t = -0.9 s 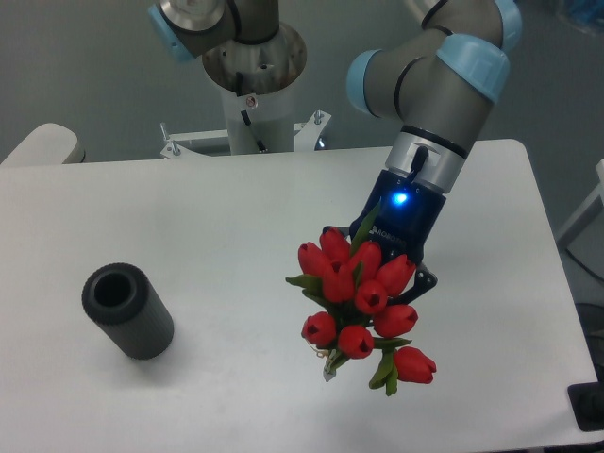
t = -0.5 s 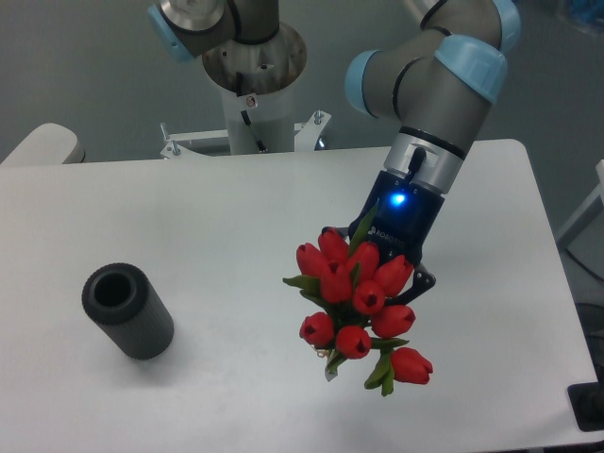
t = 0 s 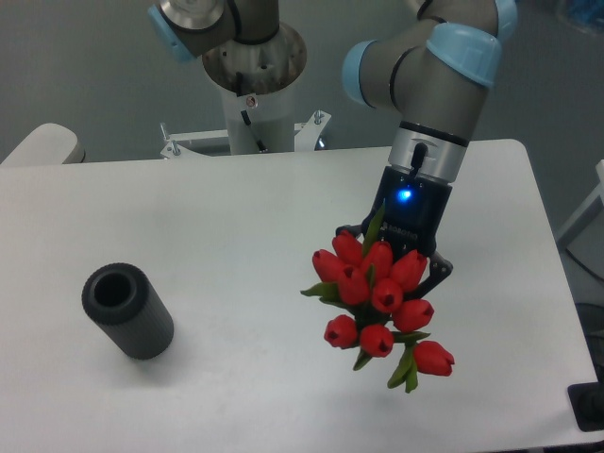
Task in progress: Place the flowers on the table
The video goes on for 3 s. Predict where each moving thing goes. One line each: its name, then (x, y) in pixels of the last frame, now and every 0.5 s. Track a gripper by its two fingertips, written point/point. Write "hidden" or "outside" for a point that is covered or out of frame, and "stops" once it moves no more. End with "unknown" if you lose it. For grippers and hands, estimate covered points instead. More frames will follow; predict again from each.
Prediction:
red tulip bouquet: (379, 303) (374, 299) (365, 293) (348, 284) (337, 287) (331, 293) (330, 294)
gripper: (379, 328)/(355, 318) (402, 310)/(381, 303) (394, 286)/(378, 278) (378, 271)/(364, 263) (361, 272)/(349, 263) (361, 290)/(338, 270) (388, 316)/(351, 287)

